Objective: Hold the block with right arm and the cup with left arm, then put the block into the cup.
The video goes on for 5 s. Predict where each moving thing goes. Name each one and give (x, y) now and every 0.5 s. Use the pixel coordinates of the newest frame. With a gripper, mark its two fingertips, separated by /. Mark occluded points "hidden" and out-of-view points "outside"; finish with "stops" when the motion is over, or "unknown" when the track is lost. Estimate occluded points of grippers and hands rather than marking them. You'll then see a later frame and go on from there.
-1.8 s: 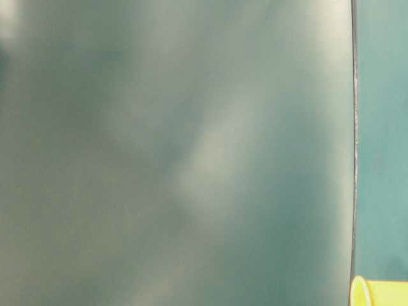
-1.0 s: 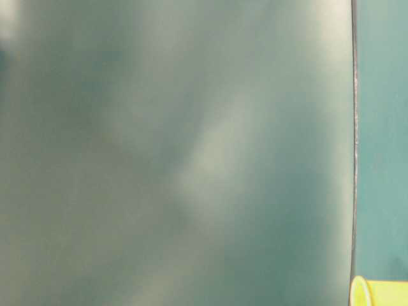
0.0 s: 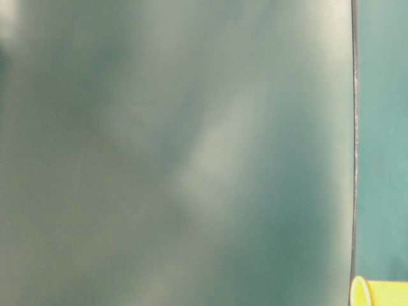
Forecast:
yellow plastic cup: (384, 304) (384, 304) (385, 292) (386, 287) (394, 276) (378, 239) (370, 196) (371, 148) (371, 138) (375, 144) (380, 152)
orange block: hidden hidden hidden hidden hidden hidden hidden hidden hidden (368, 47) (328, 87)
left gripper: outside outside outside outside outside outside outside outside outside (379, 49)/(381, 45) (338, 92)/(341, 87)
right gripper: outside outside (407, 275)/(398, 290) (407, 263)/(399, 282) (407, 275)/(403, 290) (403, 237)/(390, 252) (403, 191)/(386, 208) (407, 141)/(393, 162) (407, 130)/(393, 153) (407, 139)/(397, 158) (407, 153)/(402, 166)

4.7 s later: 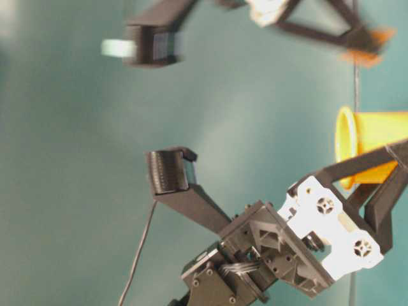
orange block: (368, 47) (303, 111) (295, 140) hidden hidden hidden hidden hidden hidden hidden hidden
left gripper: (379, 49)/(381, 45) (313, 119)/(316, 112) (304, 153)/(307, 145) (300, 168)/(305, 158) (301, 169)/(307, 157) (308, 163)/(314, 152) stops
right gripper: (407, 145)/(400, 161) (407, 158)/(403, 169) stops

